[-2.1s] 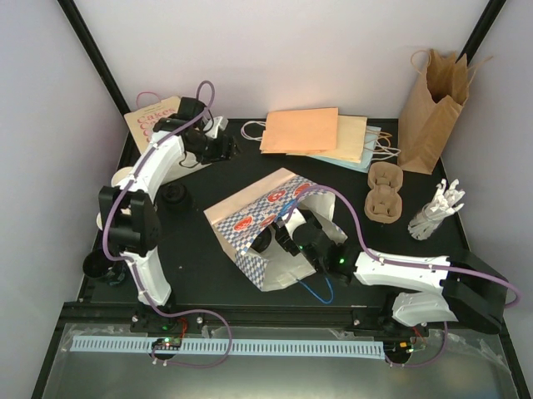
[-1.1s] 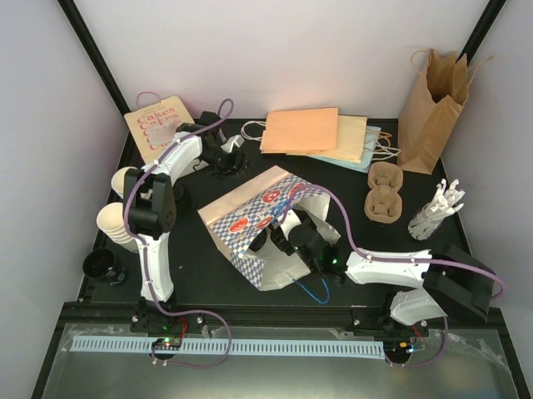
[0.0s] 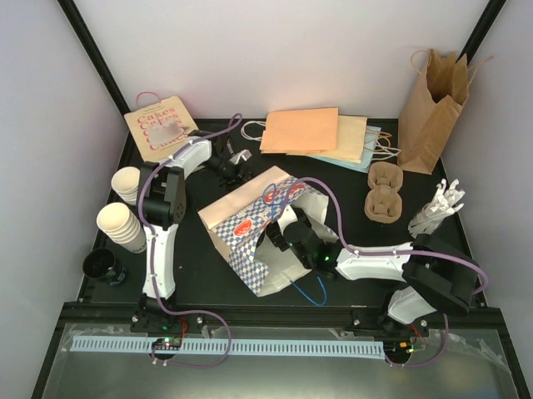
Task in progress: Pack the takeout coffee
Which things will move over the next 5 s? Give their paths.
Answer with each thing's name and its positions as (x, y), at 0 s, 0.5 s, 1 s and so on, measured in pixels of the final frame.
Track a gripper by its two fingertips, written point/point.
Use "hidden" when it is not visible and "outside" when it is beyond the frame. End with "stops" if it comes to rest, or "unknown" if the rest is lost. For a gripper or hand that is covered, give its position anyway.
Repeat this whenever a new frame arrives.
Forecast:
robot's left gripper: (249, 192)/(260, 187) (252, 196)/(262, 191) (252, 197)/(262, 192) (252, 196)/(262, 191) (252, 195)/(262, 190) (254, 196)/(263, 191) (258, 198)/(265, 194) (260, 205)/(268, 200) (264, 215)/(272, 211) stops
robot's right gripper: (268, 221)/(288, 208) (267, 218)/(287, 208) (267, 219)/(287, 211) (264, 218)/(285, 211) (263, 217)/(283, 208) (265, 218)/(285, 207) (269, 220)/(288, 207) (273, 219)/(292, 206) (277, 231)/(296, 217) (276, 237)/(295, 224) (276, 236)/(295, 223)

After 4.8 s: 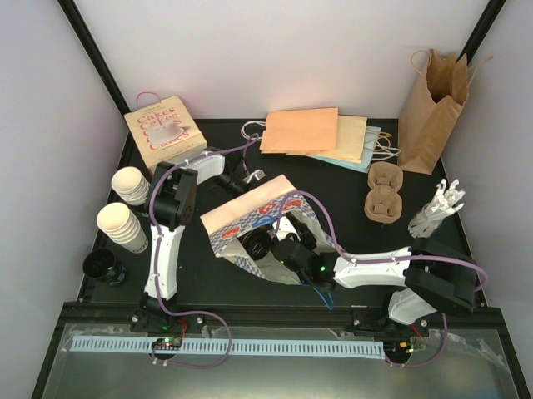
blue checkered paper bag: (266, 232) (268, 237) (269, 243) (272, 247) (284, 251) (277, 234) (264, 225) (280, 242) (282, 234) (272, 217) (262, 208)
black-lidded coffee cup: (256, 243) (256, 248) (257, 253) (261, 256) (273, 260) (270, 247) (260, 238) (266, 251) (268, 251) (263, 242) (255, 230)
robot's left gripper: (263, 212)/(270, 208) (265, 215)/(274, 210) (264, 215)/(278, 208) (262, 214)/(279, 206) (271, 218)/(289, 213) (243, 189)/(266, 188) (223, 178)/(248, 177) (248, 194)/(272, 196) (241, 180)/(266, 191) (212, 144)/(238, 153) (190, 136)/(222, 138)
robot's right gripper: (275, 236)/(294, 224) (276, 237)/(294, 223) (274, 246)/(299, 223) (276, 244)/(302, 221) (287, 252)/(315, 230) (285, 247)/(312, 227) (274, 239)/(300, 219) (276, 243)/(302, 223) (289, 257)/(317, 239) (282, 250)/(309, 233) (264, 212)/(293, 194)

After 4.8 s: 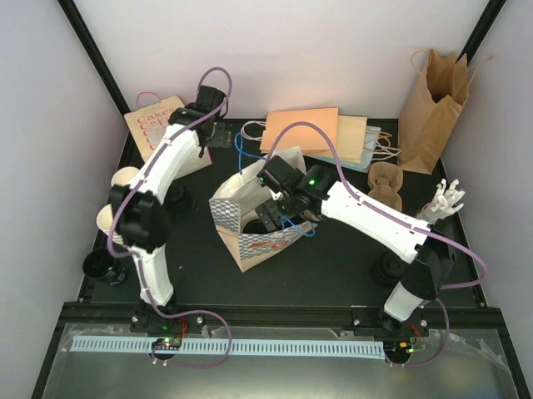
blue checkered paper bag: (261, 209) (262, 206) (262, 205) (262, 205) (265, 198) (268, 189) stops
black-lidded coffee cup: hidden (282, 209) (282, 209) (282, 209) hidden hidden (285, 187) stops
robot's left gripper: (192, 136)/(223, 139) (180, 150)/(214, 152) (180, 160)/(213, 168) (225, 160)/(242, 167) (244, 167)/(245, 167) (247, 152)/(247, 152) (232, 157)/(242, 155) (213, 149)/(237, 150) (195, 169)/(222, 177) (184, 173)/(214, 183) (183, 173)/(214, 183)
robot's right gripper: (265, 218)/(293, 200) (269, 187)/(301, 169) (276, 173)/(311, 156) (318, 171)/(356, 162) (334, 182)/(372, 175) (348, 185)/(388, 184) (362, 194)/(397, 196) (420, 199)/(440, 209) (428, 203)/(443, 213) (428, 203)/(438, 211) (434, 207)/(436, 209)

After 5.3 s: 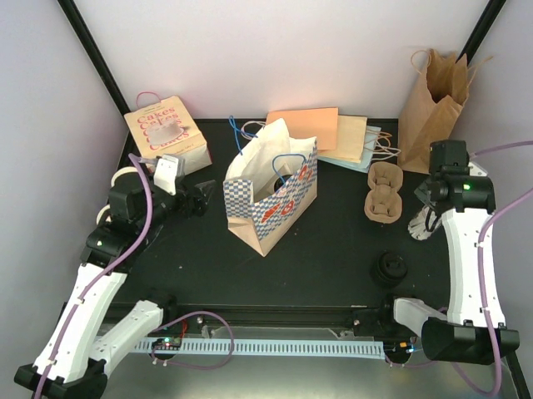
white wrapped straw: (435, 208) (435, 205) (433, 202) (395, 172) (356, 142) (305, 133) (280, 128) (282, 126) (278, 136) (262, 138) (264, 134)
robot's left gripper: (183, 173)/(214, 183) (185, 173)/(215, 183) (185, 174)/(215, 183) (187, 177)/(217, 187) (187, 184)/(216, 194) (185, 190)/(214, 201) (187, 195)/(215, 206) stops
robot's right gripper: (441, 199)/(443, 201) (452, 190)/(453, 191) (454, 181)/(454, 181) (408, 156)/(408, 156) (378, 120)/(378, 120) (325, 113)/(325, 113) (298, 113)/(298, 113) (295, 101)/(295, 101) (282, 106)/(282, 106) (274, 119)/(274, 119) (266, 114)/(266, 114)

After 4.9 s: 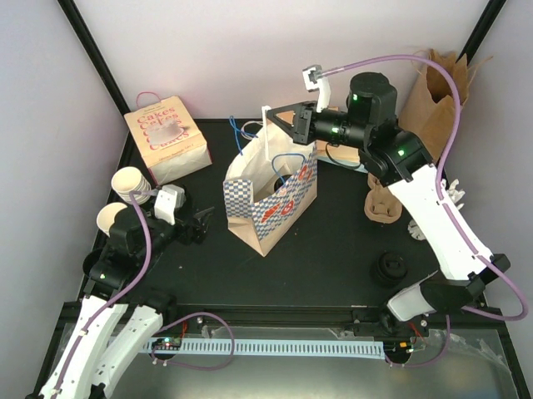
white wrapped straw: (266, 133) (251, 141) (256, 177) hidden hidden hidden hidden hidden hidden hidden hidden
robot's right gripper: (269, 114)/(269, 114) (258, 121)/(258, 121) (251, 122)/(269, 117) (301, 148)/(336, 140) (340, 194)/(377, 197) (378, 202)/(397, 209) (428, 207)/(438, 214) (442, 201)/(452, 209) (438, 206)/(446, 212) (442, 206)/(443, 208) (452, 199)/(452, 199)

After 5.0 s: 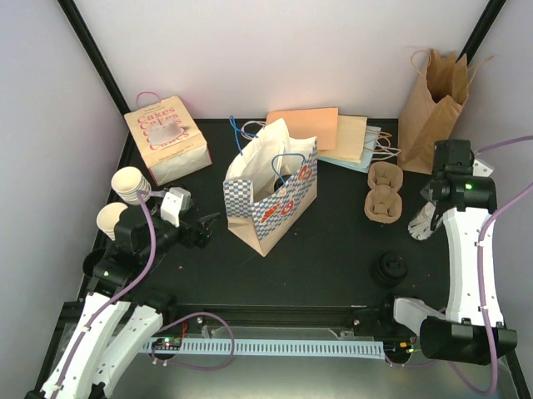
white wrapped straw: (433, 208) (432, 205) (415, 192) (364, 167) (340, 119) (311, 138) (292, 150) (280, 166) hidden hidden hidden
robot's left gripper: (192, 201)/(219, 215) (192, 201)/(219, 215) (193, 201)/(219, 215) (193, 202)/(220, 215) (193, 202)/(220, 215) (194, 202)/(220, 215) (194, 202)/(221, 215) (194, 202)/(221, 215) (194, 202)/(221, 215) (186, 202)/(215, 211) (168, 202)/(199, 199)
robot's right gripper: (453, 199)/(453, 199) (464, 196)/(464, 196) (454, 194)/(455, 194) (407, 168)/(407, 168) (392, 119)/(393, 119) (350, 125)/(350, 125) (323, 131)/(323, 131) (305, 136)/(331, 132) (330, 164)/(361, 153) (331, 200)/(362, 186) (340, 205)/(372, 193)

